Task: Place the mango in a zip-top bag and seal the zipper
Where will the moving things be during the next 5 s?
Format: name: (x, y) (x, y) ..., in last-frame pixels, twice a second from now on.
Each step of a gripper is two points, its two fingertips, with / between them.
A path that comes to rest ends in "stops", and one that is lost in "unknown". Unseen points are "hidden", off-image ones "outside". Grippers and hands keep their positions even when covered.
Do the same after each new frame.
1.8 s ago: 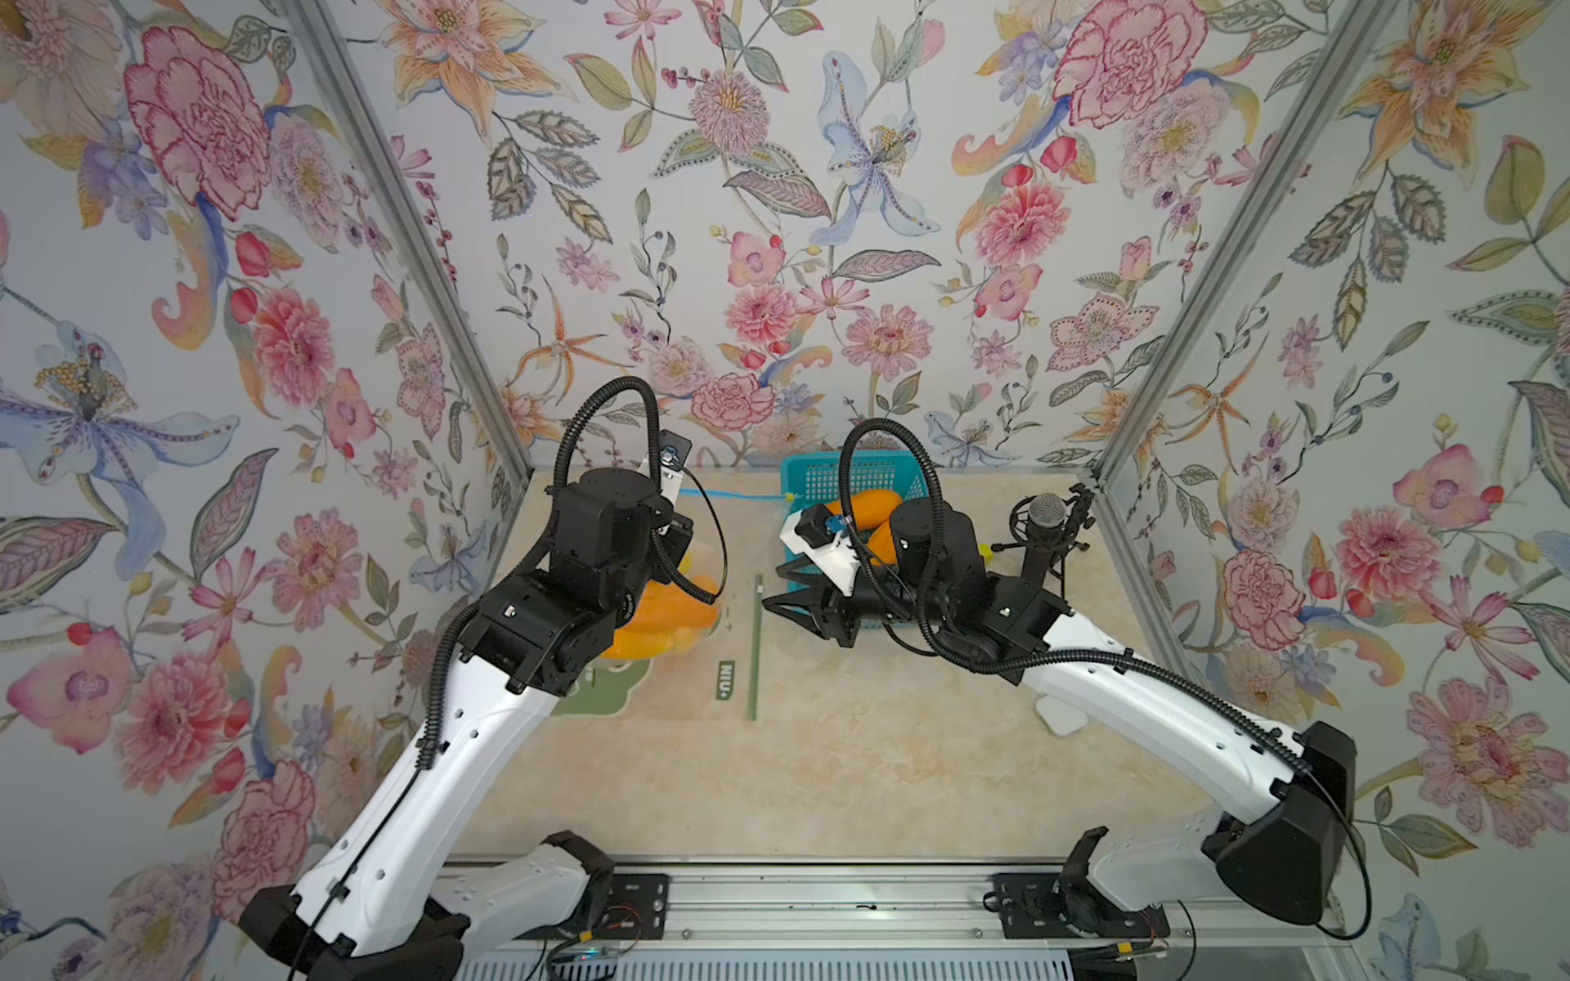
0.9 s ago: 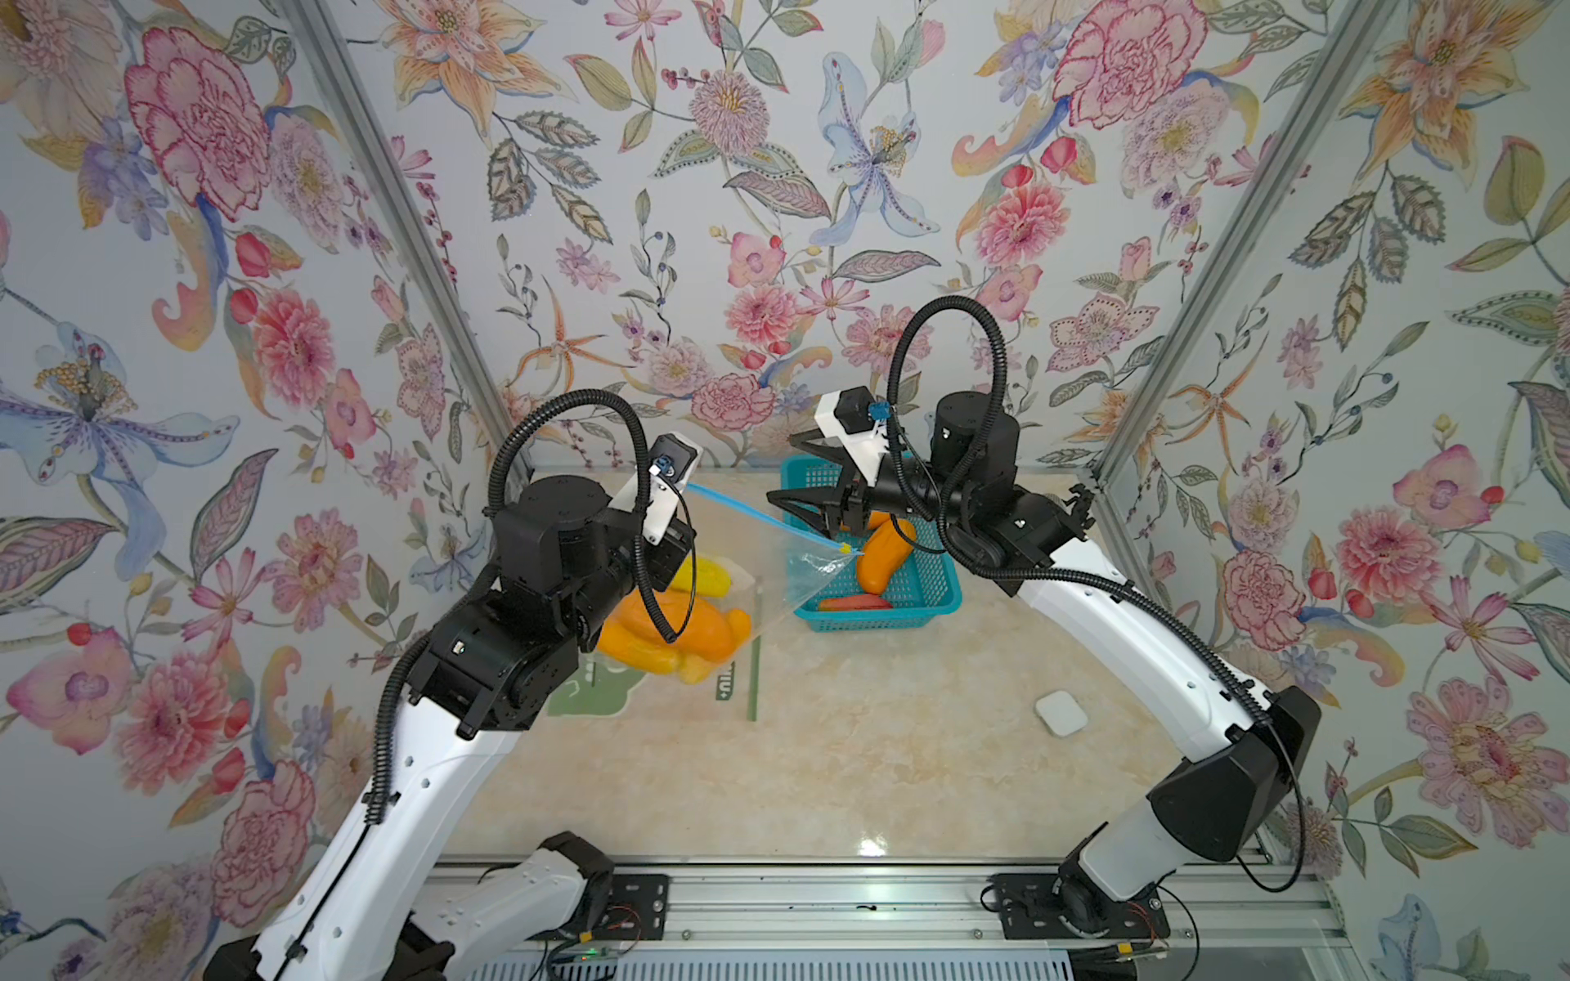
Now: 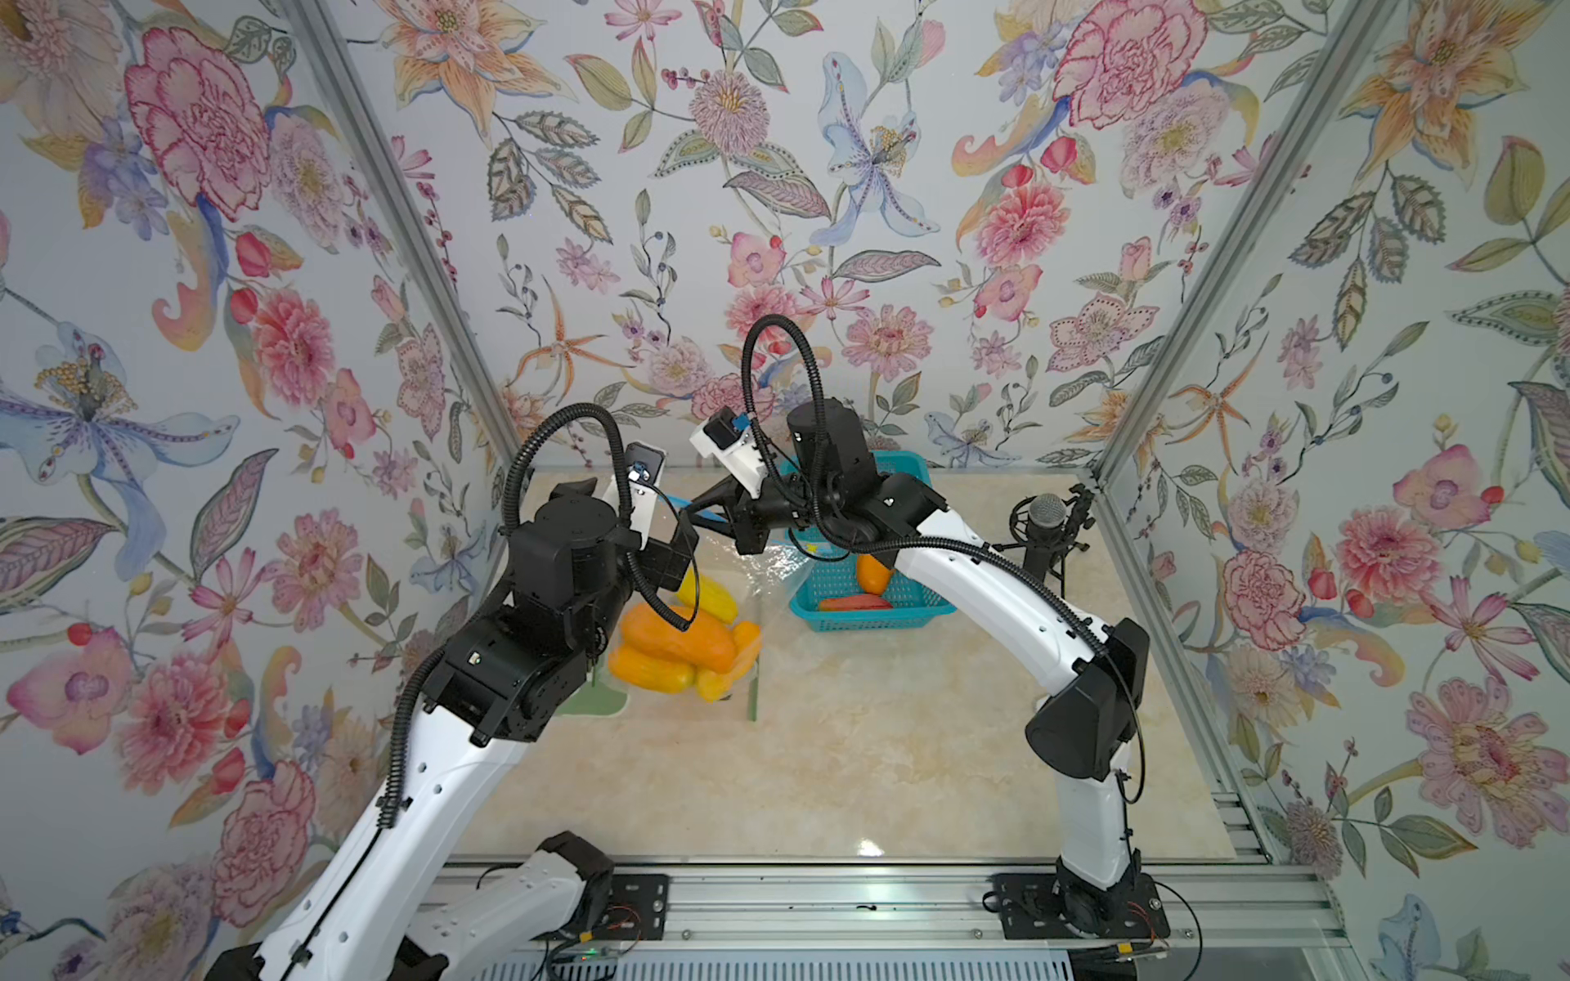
clear blue-zipper bag of fruit: (699, 608) (672, 517) (746, 515) stops
robot's left gripper: (597, 483)/(680, 514) (534, 499)/(628, 508) (594, 527)/(667, 538) (664, 614)/(724, 626) (714, 671)/(756, 682) (730, 686)/(761, 696) (749, 689)/(752, 690) (745, 680)/(746, 680) (737, 665)/(755, 669) (735, 665)/(769, 672) (738, 642)/(765, 646)
robot's right gripper: (681, 513)/(682, 512) (670, 461)/(671, 461) (794, 456)/(813, 466) (864, 463)/(890, 468) (892, 578)/(917, 575) (914, 598)/(939, 596) (914, 598)/(939, 596) (896, 612)/(920, 609) (832, 659)/(856, 655) (856, 654)/(878, 652) (862, 652)/(884, 651)

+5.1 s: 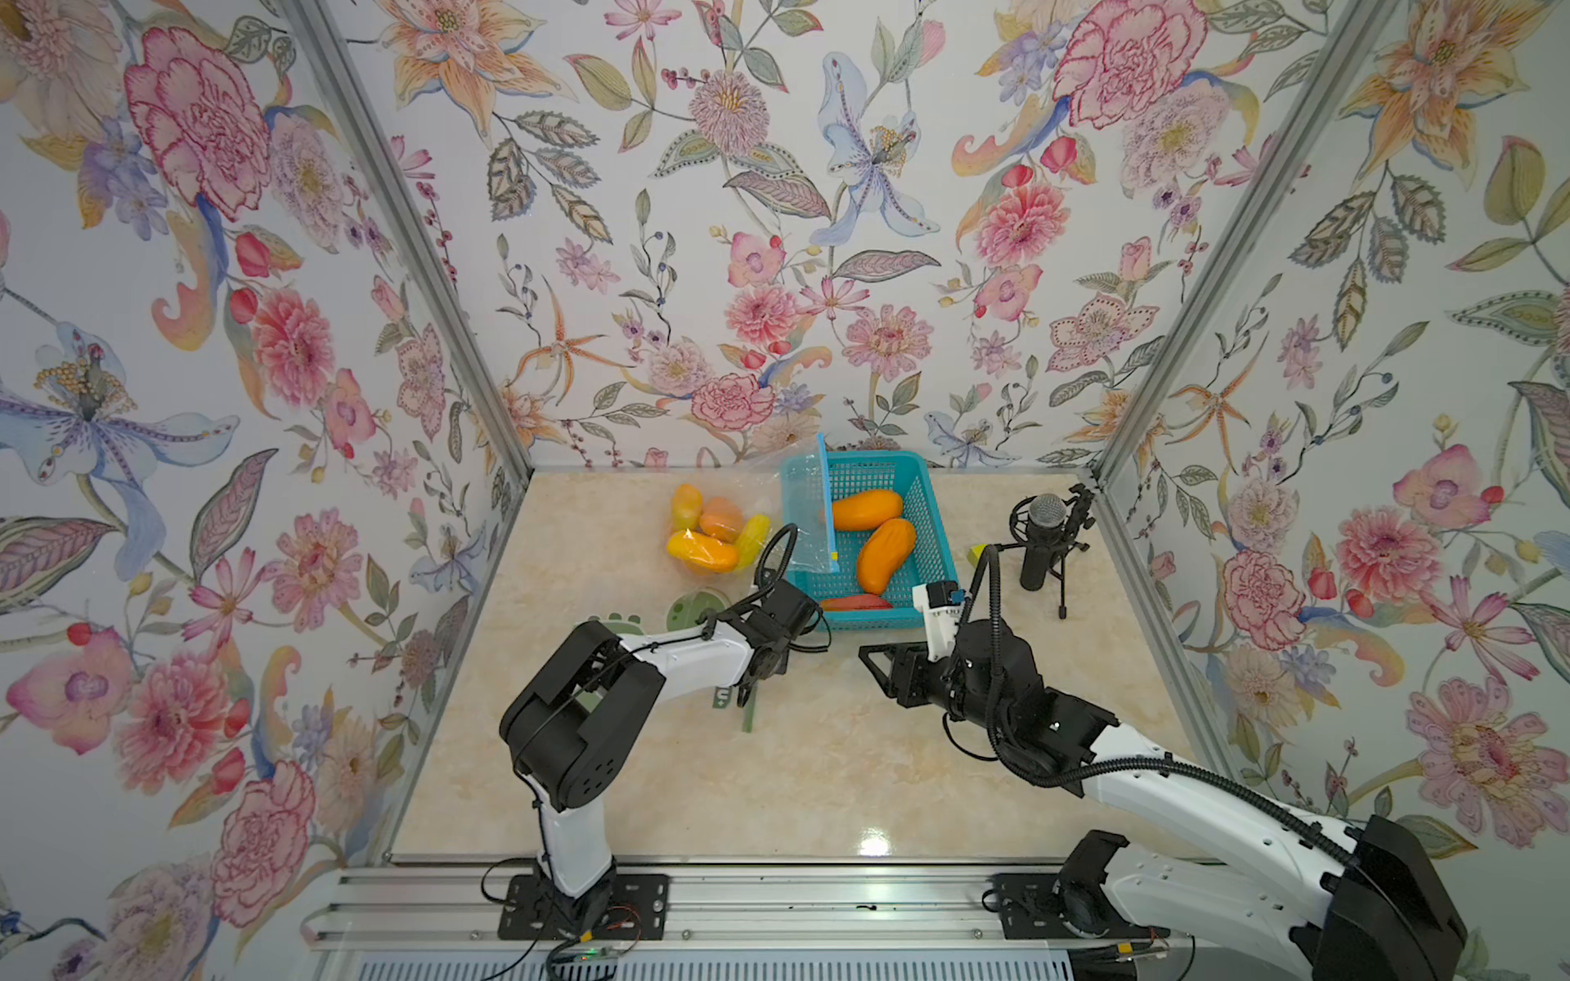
green printed zip-top bag: (667, 652) (670, 652) (673, 652) (674, 652) (673, 652) (683, 655) (702, 659) (721, 663) stops
robot's left gripper: (738, 638)/(762, 642) (735, 637)/(764, 640) (736, 635)/(771, 639) (738, 668)/(772, 674) (750, 680)/(765, 682) (754, 685)/(756, 685) (748, 653)/(750, 653) stops
robot's right gripper: (862, 651)/(885, 649) (863, 650)/(885, 649) (860, 653)/(882, 651) (860, 654)/(882, 652) (861, 652)/(883, 651) (858, 654)/(880, 652) (808, 663)/(824, 661) (779, 628)/(786, 627) (770, 618)/(773, 618) stops

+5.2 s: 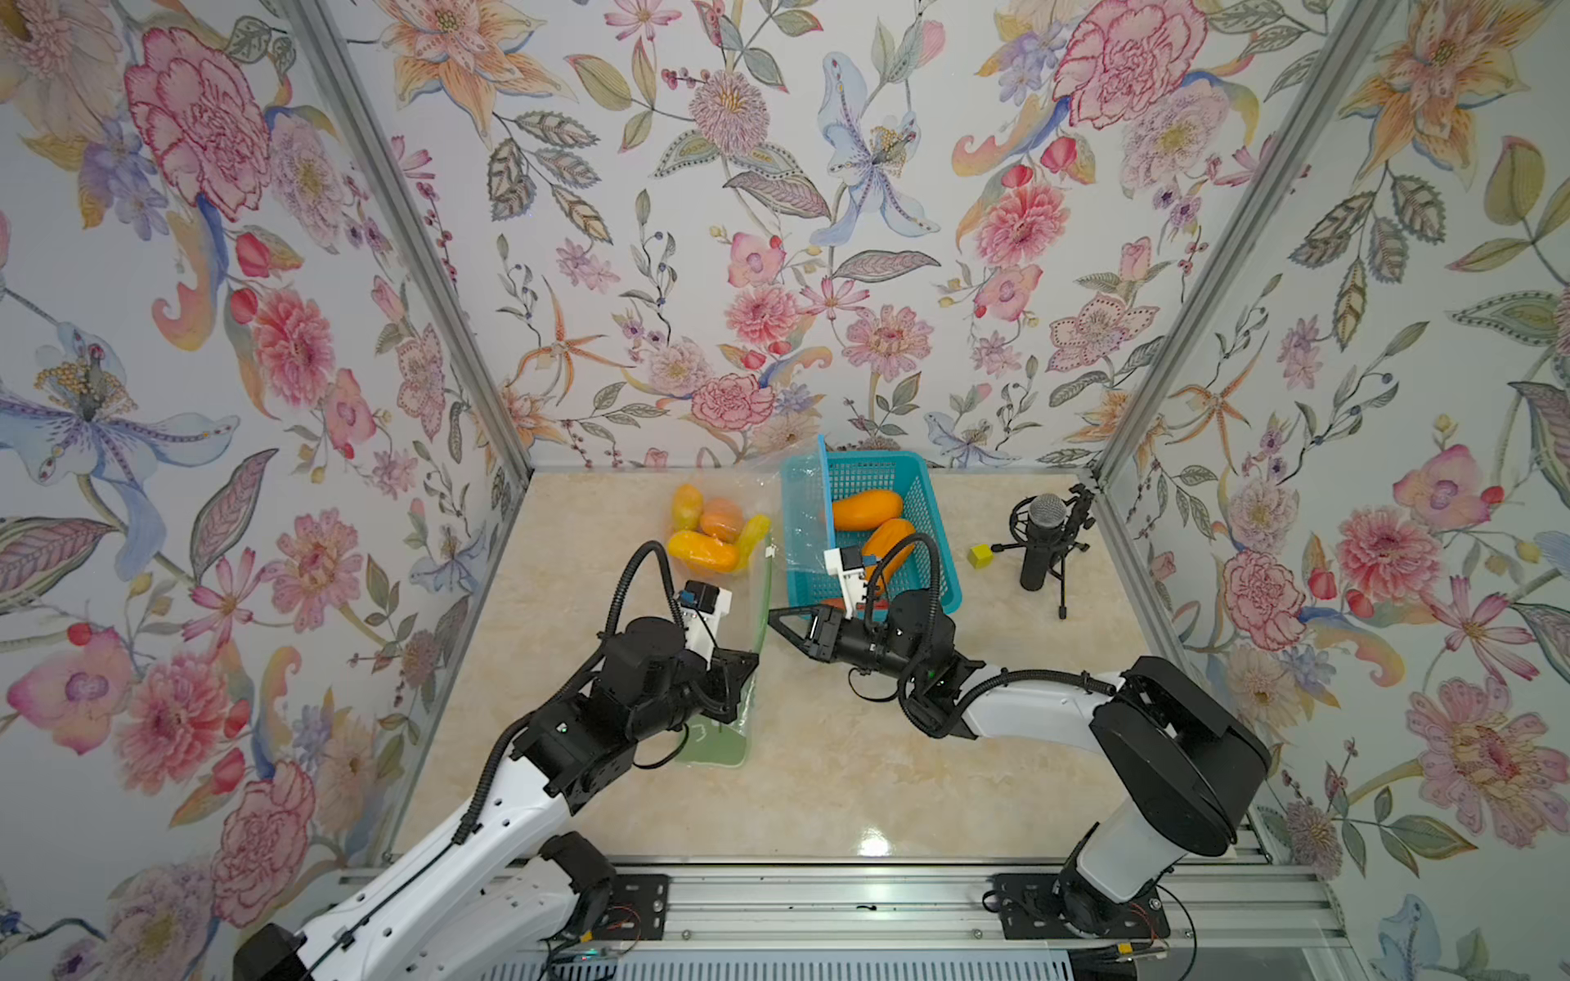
green printed zip-top bag: (731, 670) (732, 667) (733, 665) (734, 662) (734, 662) (737, 664) (738, 665) (744, 671) (753, 699) (756, 718) (756, 719)
robot's left gripper: (756, 659)/(757, 659) (754, 659)/(755, 660) (754, 658)/(755, 659) (754, 659)/(755, 659) (755, 660)/(756, 660) (753, 658)/(754, 658) (753, 658)/(754, 659) (750, 658)/(756, 660) (737, 650)/(751, 654) (658, 675)/(703, 669) (597, 693)/(648, 668)
robot's right gripper: (767, 615)/(769, 616) (774, 609)/(777, 610) (774, 606)/(776, 607) (767, 610)/(769, 611) (764, 607)/(765, 608) (766, 604)/(766, 604) (768, 608)/(768, 608) (768, 608)/(768, 608) (772, 618)/(772, 618) (759, 685)/(775, 677) (745, 777)/(767, 753)

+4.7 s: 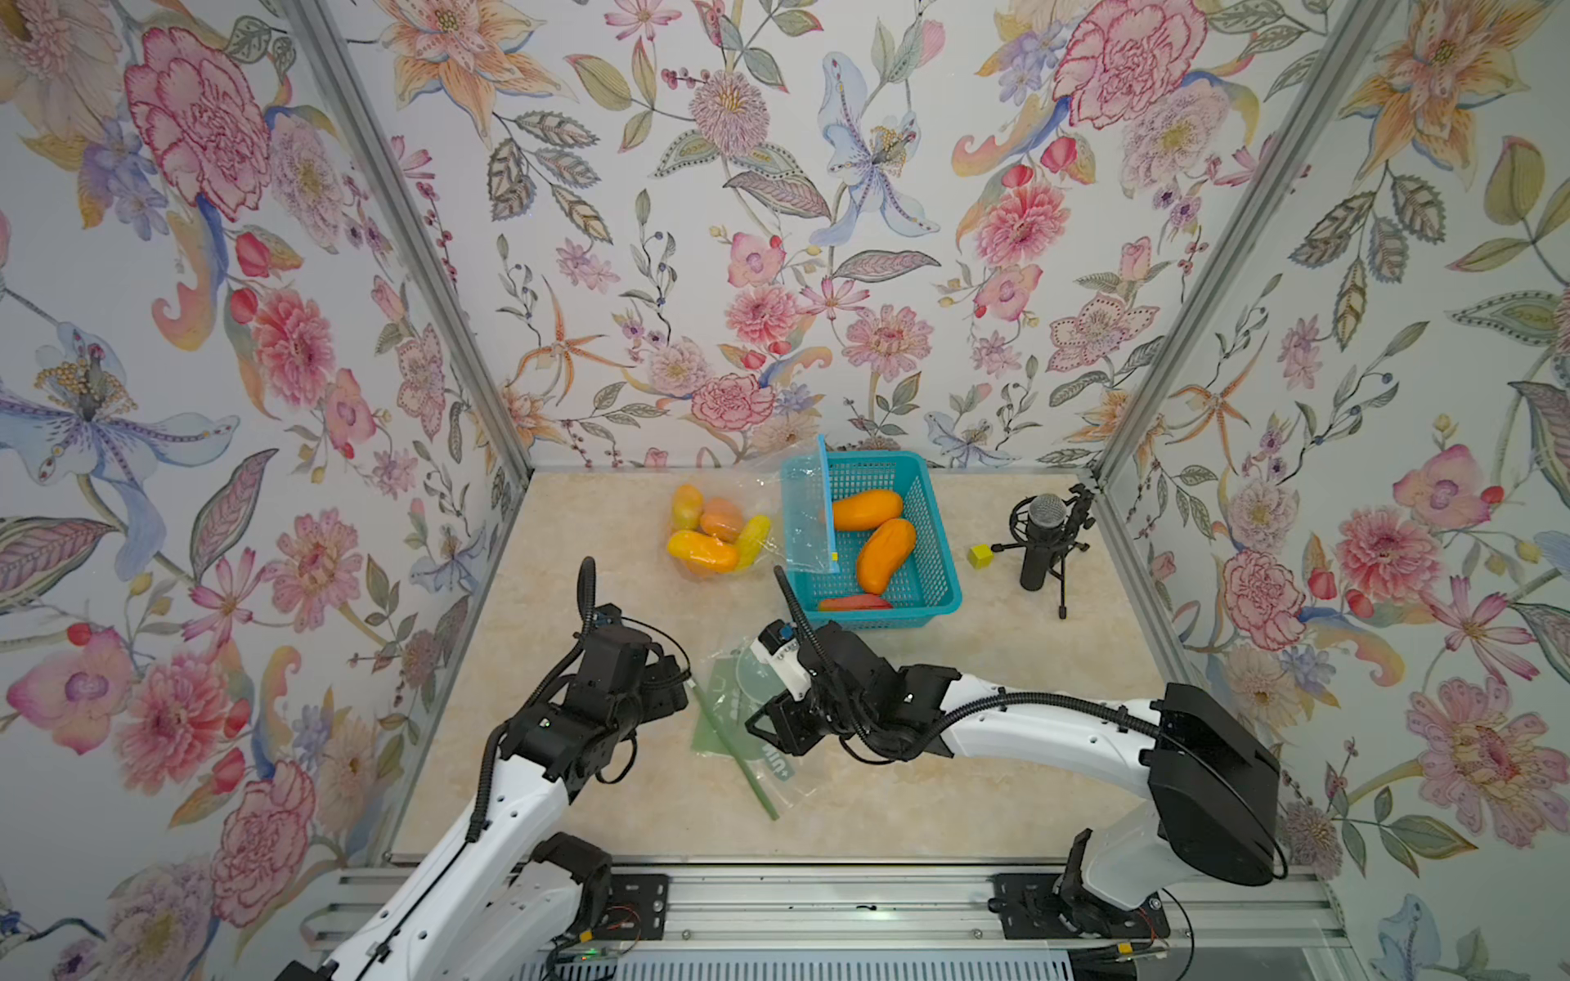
green printed zip-top bag: (756, 719) (756, 717) (756, 710) (757, 701) (757, 693) (758, 687) (756, 690) (756, 692) (754, 690) (751, 681) (756, 670)
robot's left gripper: (626, 687)/(678, 671) (591, 692)/(641, 666) (593, 693)/(641, 667) (624, 682)/(664, 664) (630, 686)/(675, 666) (628, 694)/(673, 673) (629, 696)/(673, 675) (632, 698)/(676, 678) (632, 697)/(676, 676) (638, 692)/(680, 673) (691, 668)/(733, 660)
robot's right gripper: (749, 727)/(768, 713) (747, 788)/(770, 759) (758, 763)/(759, 761) (768, 712)/(769, 711) (746, 736)/(767, 719) (769, 738)/(776, 732) (776, 726)/(777, 725) (784, 708)/(795, 700) (779, 723)/(790, 714) (782, 716)/(783, 716) (784, 664)/(785, 663)

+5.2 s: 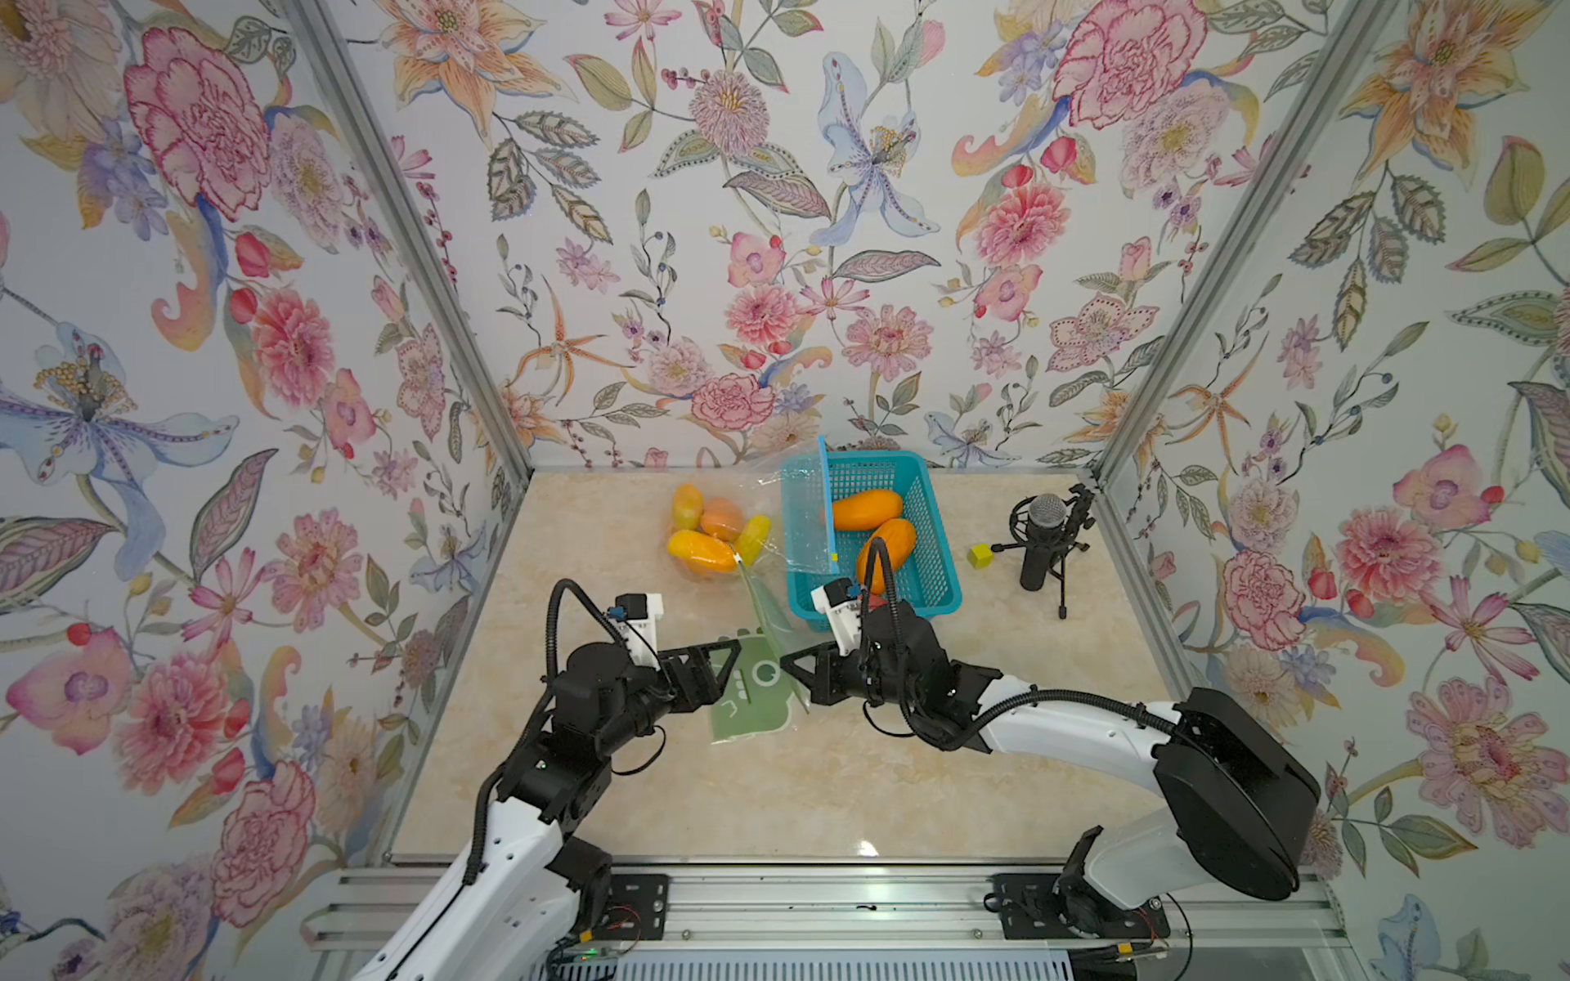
green printed zip-top bag: (758, 665) (756, 662) (752, 666) (747, 670) (745, 668) (736, 660) (716, 668) (746, 698) (757, 697) stops
robot's left gripper: (700, 651)/(740, 646) (722, 648)/(754, 645) (730, 648)/(757, 645) (741, 644)/(756, 643) (750, 629)/(752, 629) (741, 611)/(743, 611) (732, 612)/(734, 613) (828, 683)/(830, 684) (836, 676)/(838, 677) (838, 669)/(840, 670) (832, 663)/(834, 663)
robot's right gripper: (783, 662)/(784, 662) (773, 666)/(774, 666) (770, 670)/(771, 669) (764, 678)/(765, 677) (791, 655)/(792, 654) (805, 643)/(821, 639) (808, 632)/(817, 628) (850, 656)/(852, 656) (841, 698)/(841, 698) (836, 698)/(837, 698) (817, 662)/(818, 663)

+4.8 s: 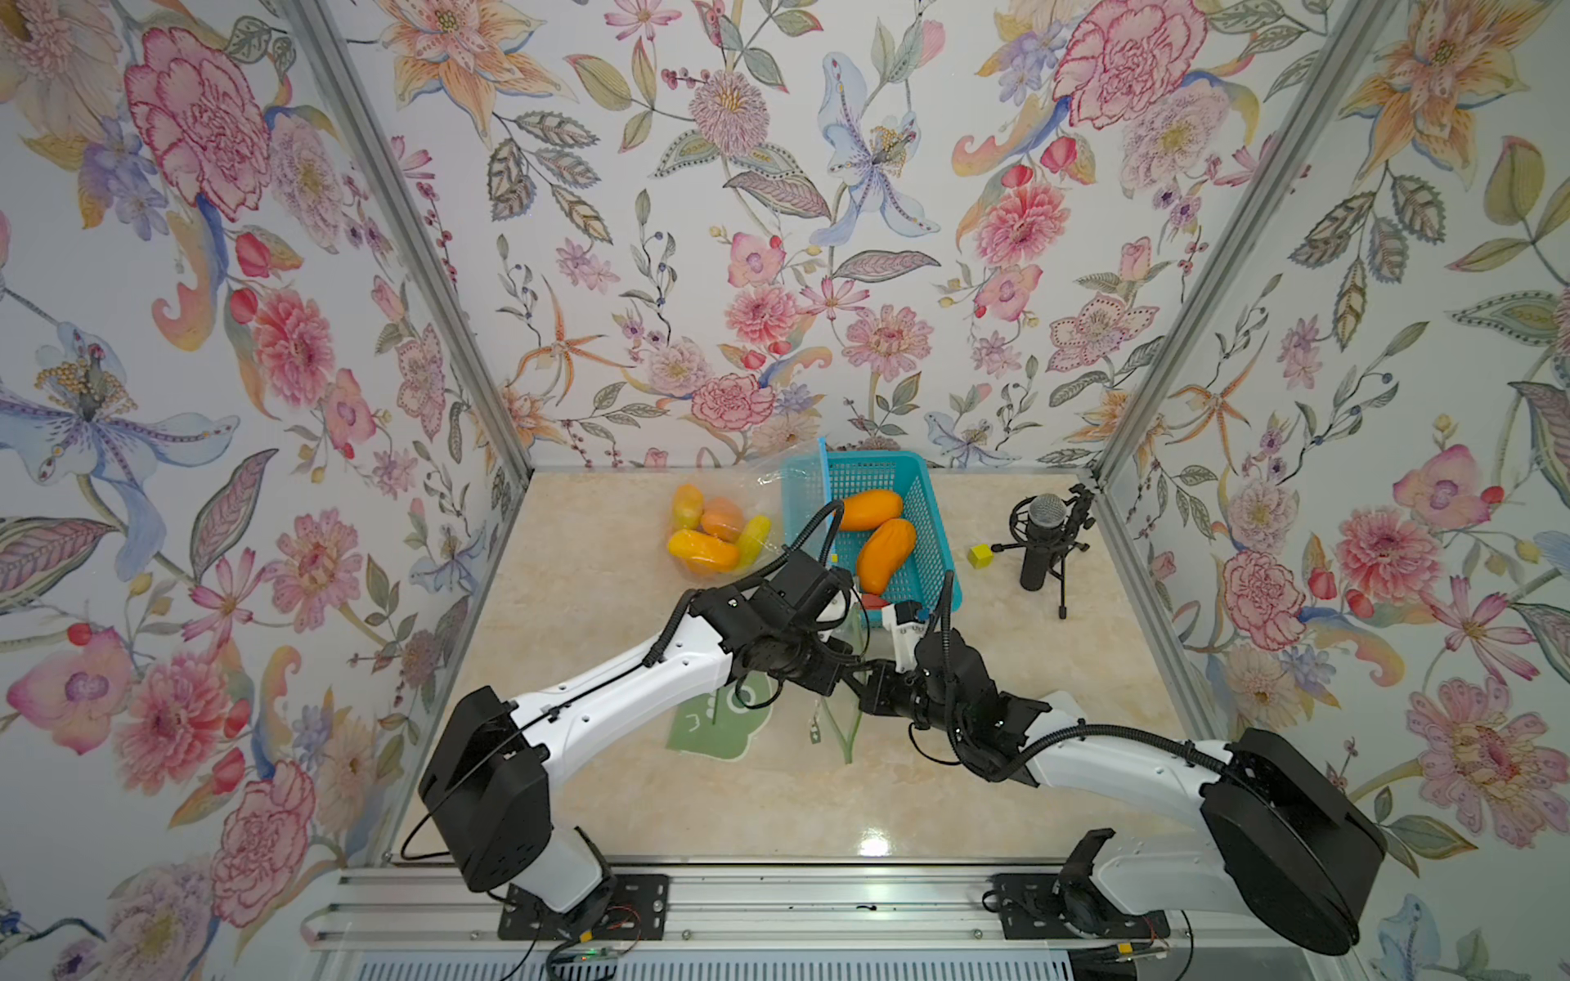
green printed zip-top bag: (765, 694) (754, 680) (719, 675) stops
orange mango: (886, 554) (886, 554) (886, 554) (886, 554) (886, 554) (886, 554) (882, 556) (883, 561) (870, 586) (840, 660) (812, 704)
robot's left gripper: (836, 670)/(838, 671) (807, 653)/(808, 654) (740, 632)/(742, 633) (737, 645)/(739, 646) (739, 645)/(741, 646) (743, 646)/(745, 647) (745, 643)/(747, 644) (746, 643)/(748, 643) (754, 650)/(756, 650) (770, 658)/(771, 658) (767, 655)/(768, 656)
robot's right gripper: (842, 672)/(843, 672) (792, 649)/(793, 649) (799, 652)/(800, 652) (767, 649)/(775, 648) (859, 581)/(883, 585) (874, 566)/(909, 578) (862, 546)/(911, 570) (869, 560)/(896, 572) (858, 557)/(885, 566) (814, 689)/(829, 687) (798, 717)/(812, 720)

